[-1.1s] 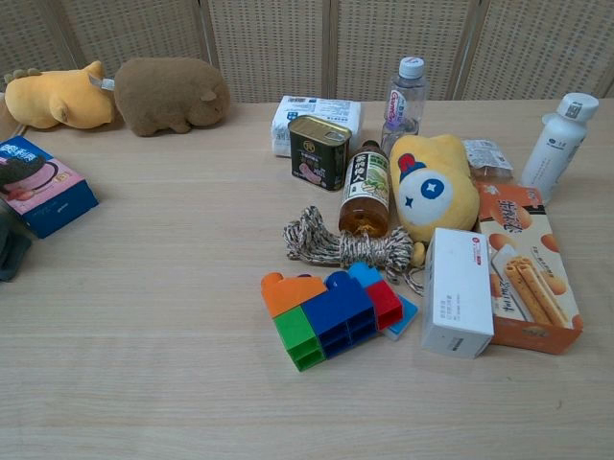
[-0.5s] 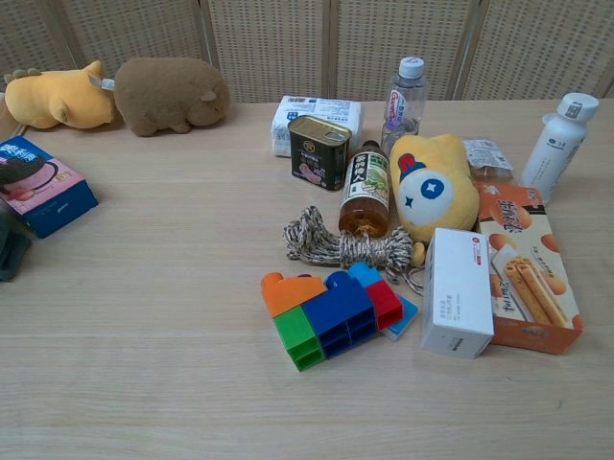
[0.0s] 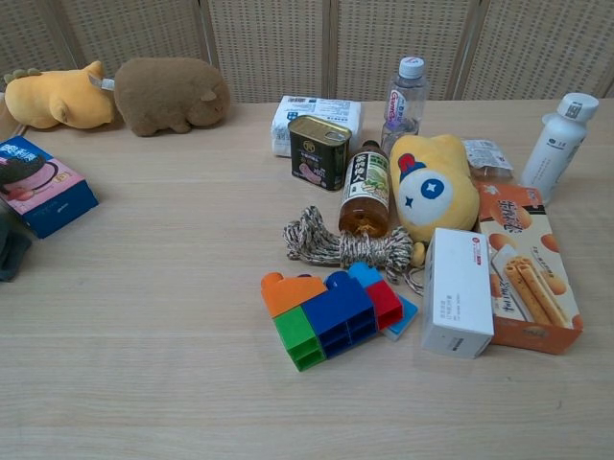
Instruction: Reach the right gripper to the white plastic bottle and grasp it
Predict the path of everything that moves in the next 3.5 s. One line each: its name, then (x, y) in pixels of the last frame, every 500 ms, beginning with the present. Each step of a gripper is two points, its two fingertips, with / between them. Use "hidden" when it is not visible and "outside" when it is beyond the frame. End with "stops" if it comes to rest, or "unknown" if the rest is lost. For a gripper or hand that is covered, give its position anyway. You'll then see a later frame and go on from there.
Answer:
white plastic bottle: (555, 152) (555, 152) (553, 152) (545, 150) (541, 146) (571, 144) (593, 101) (605, 56)
right gripper: outside outside (568, 145)/(571, 97) (524, 153)/(530, 106) (512, 160)/(515, 119) (523, 140)/(543, 122) (550, 74)/(578, 63) outside

